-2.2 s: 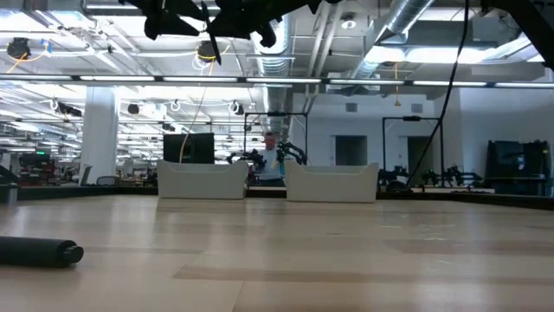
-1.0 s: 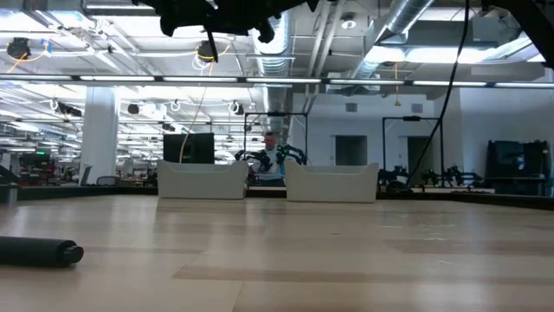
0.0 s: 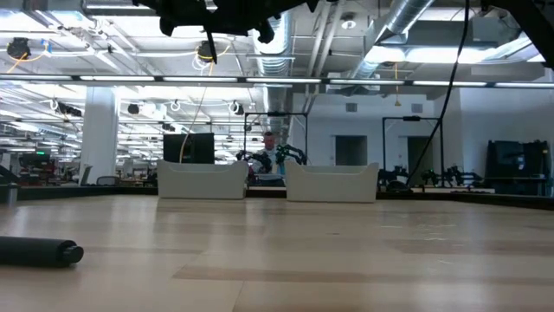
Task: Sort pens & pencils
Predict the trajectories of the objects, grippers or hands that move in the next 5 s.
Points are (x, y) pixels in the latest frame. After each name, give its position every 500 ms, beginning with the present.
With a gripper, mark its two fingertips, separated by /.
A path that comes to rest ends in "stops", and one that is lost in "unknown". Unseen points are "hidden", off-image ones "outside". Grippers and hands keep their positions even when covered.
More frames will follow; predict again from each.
dark slim pen: (209, 29) (209, 29) (209, 29) (209, 29) (209, 29) (209, 29) (202, 41) (197, 71) (194, 114) (193, 138) (190, 156)
robot's left gripper: (213, 25)/(214, 24) (213, 26)/(214, 24) (213, 26)/(214, 24) (213, 26)/(214, 24) (213, 26)/(214, 24) (213, 26)/(214, 24) (211, 31)/(212, 29) (207, 63)/(208, 63) (201, 113)/(201, 114) (200, 139)/(200, 139) (198, 159)/(198, 160)
robot's right gripper: (203, 23)/(207, 26) (203, 23)/(208, 26) (204, 23)/(208, 26) (204, 23)/(208, 26) (204, 23)/(208, 26) (204, 23)/(208, 26) (206, 29)/(215, 34) (222, 64)/(230, 68) (241, 87)/(249, 90) (258, 86)/(264, 88) (267, 68)/(274, 72)

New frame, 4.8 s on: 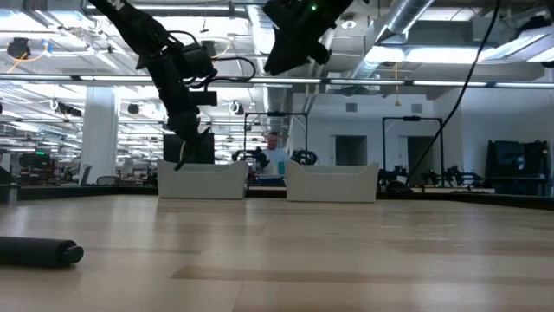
dark slim pen: (192, 149) (188, 166) (183, 167) (183, 167) hidden hidden hidden hidden hidden hidden hidden
robot's left gripper: (199, 150)/(199, 151) (196, 167)/(196, 168) (191, 167)/(191, 168) (190, 166)/(189, 168) (190, 166)/(190, 168) (197, 125)/(198, 127) (194, 63)/(195, 60) (185, 48)/(184, 42) (186, 28)/(179, 10) (184, 42)/(177, 18) (176, 75)/(159, 44)
robot's right gripper: (266, 71)/(272, 75) (268, 70)/(274, 74) (271, 73)/(278, 77) (271, 73)/(277, 77) (271, 73)/(277, 77) (274, 76)/(281, 80) (273, 75)/(279, 79) (269, 69)/(276, 74) (278, 69)/(282, 73) (310, 39)/(311, 49) (321, 37)/(322, 48)

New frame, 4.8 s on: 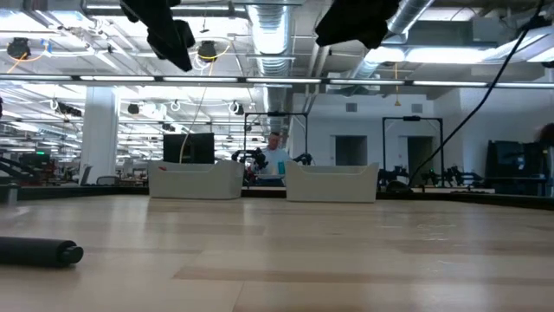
black click pen: (26, 251) (26, 251) (26, 251) (26, 251) (26, 251) (26, 251) (26, 251) (25, 249) (21, 244) (48, 234) (82, 224)
robot's left gripper: (189, 70)/(177, 48) (141, 83)/(107, 44) (85, 85)/(25, 34) (53, 128)/outside outside (26, 202)/outside (11, 204)/outside outside outside (16, 246)/(6, 247) (80, 230)/(74, 231)
robot's right gripper: (318, 34)/(319, 45) (322, 42)/(323, 53) (322, 49)/(323, 59) (325, 53)/(327, 62) (319, 51)/(323, 62) (322, 43)/(326, 56) (326, 39)/(329, 53) (329, 40)/(332, 54) (330, 40)/(332, 54) (332, 43)/(334, 56) (333, 48)/(334, 60)

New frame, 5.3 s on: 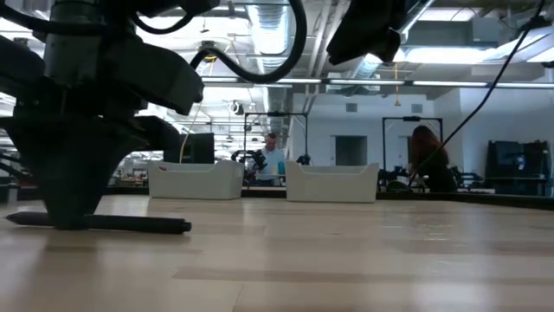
black click pen: (100, 223) (102, 222) (126, 210) (150, 170) (178, 117) (194, 112) (198, 137) (195, 167) hidden hidden hidden
robot's left gripper: (88, 228)/(81, 229) (87, 228)/(80, 229) (95, 217)/(88, 218) (133, 170)/(129, 171) (167, 113)/(166, 113) (186, 113)/(186, 113) (193, 137)/(192, 138) (192, 173)/(191, 173) (196, 177)/(196, 178) stops
robot's right gripper: (330, 53)/(332, 64) (329, 54)/(331, 65) (329, 54)/(331, 65) (331, 55)/(332, 65) (330, 55)/(331, 65) (322, 68)/(326, 76) (320, 75)/(324, 82) stops

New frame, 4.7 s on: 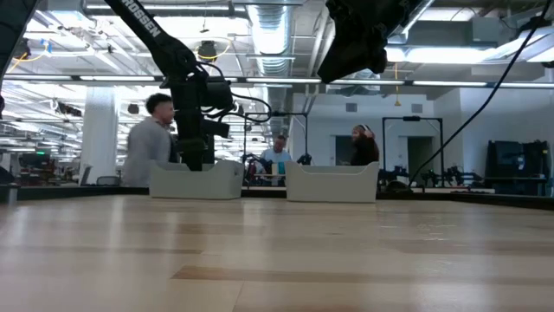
robot's left gripper: (197, 177)/(197, 178) (197, 176)/(197, 178) (211, 130)/(212, 130) (203, 14)/(204, 10) (181, 12)/(181, 7) (168, 39)/(170, 35) (153, 60)/(154, 56) (148, 97)/(150, 93) (147, 109)/(149, 106) stops
robot's right gripper: (320, 75)/(324, 82) (320, 76)/(324, 82) (320, 75)/(324, 82) (317, 32)/(317, 41) (346, 7)/(343, 18) (394, 1)/(389, 14) (419, 18)/(411, 30) (428, 29)/(420, 41) (422, 63)/(416, 77) (430, 104)/(426, 118) (432, 112)/(428, 126)

